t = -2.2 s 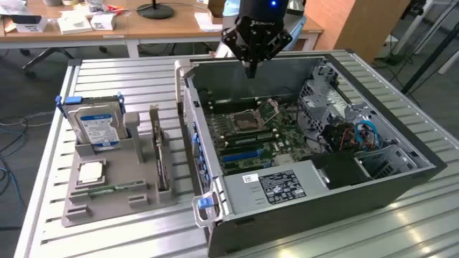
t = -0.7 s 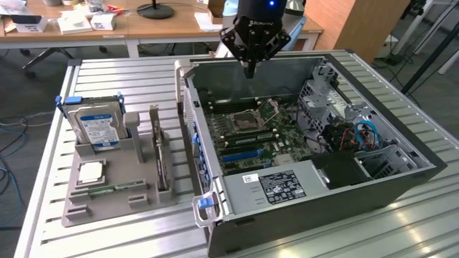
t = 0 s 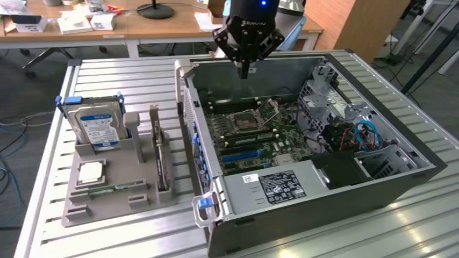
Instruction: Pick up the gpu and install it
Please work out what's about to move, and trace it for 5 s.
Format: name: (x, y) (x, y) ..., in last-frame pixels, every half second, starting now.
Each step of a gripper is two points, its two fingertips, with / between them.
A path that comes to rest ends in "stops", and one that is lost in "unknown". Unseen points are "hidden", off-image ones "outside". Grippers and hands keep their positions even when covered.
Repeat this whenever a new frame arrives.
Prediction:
gripper: (241, 77)/(241, 77) (235, 78)/(235, 78) (228, 78)/(228, 78) (220, 79)/(220, 79) (212, 80)/(212, 80) (206, 80)/(206, 80) (200, 81)/(200, 81) (193, 82)/(193, 82) (186, 82)/(186, 82) (180, 83)/(180, 83) (172, 84)/(172, 84)

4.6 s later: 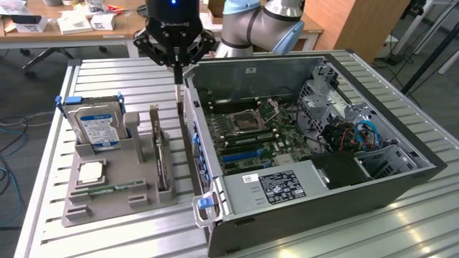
gripper: (179, 83)/(178, 83) (170, 84)/(170, 84) (162, 85)/(162, 85) (158, 85)/(157, 85) (154, 86)/(154, 86) (154, 86)/(154, 86) (155, 88)/(154, 88) (155, 93)/(154, 93) (155, 97)/(154, 98) (154, 101)/(154, 101) (154, 104)/(154, 104)

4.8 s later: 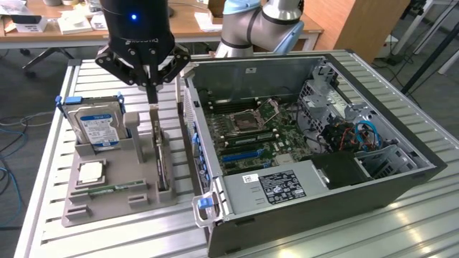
gripper: (154, 103)/(154, 103) (154, 104)/(154, 104) (154, 104)/(154, 104) (154, 104)/(154, 104) (155, 104)/(152, 104) (161, 104)/(147, 105) (162, 104)/(146, 105) (162, 107)/(146, 109) (163, 110)/(147, 112) (163, 114)/(148, 115) (164, 117)/(148, 119)

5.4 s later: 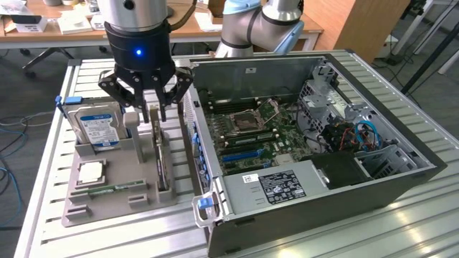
gripper: (164, 120)/(149, 122) (165, 124)/(150, 125) (165, 127)/(150, 128) (165, 130)/(151, 132) (166, 133)/(152, 135) (166, 134)/(152, 136) (165, 134)/(151, 136) (164, 135)/(150, 136) (164, 136)/(150, 137) stops

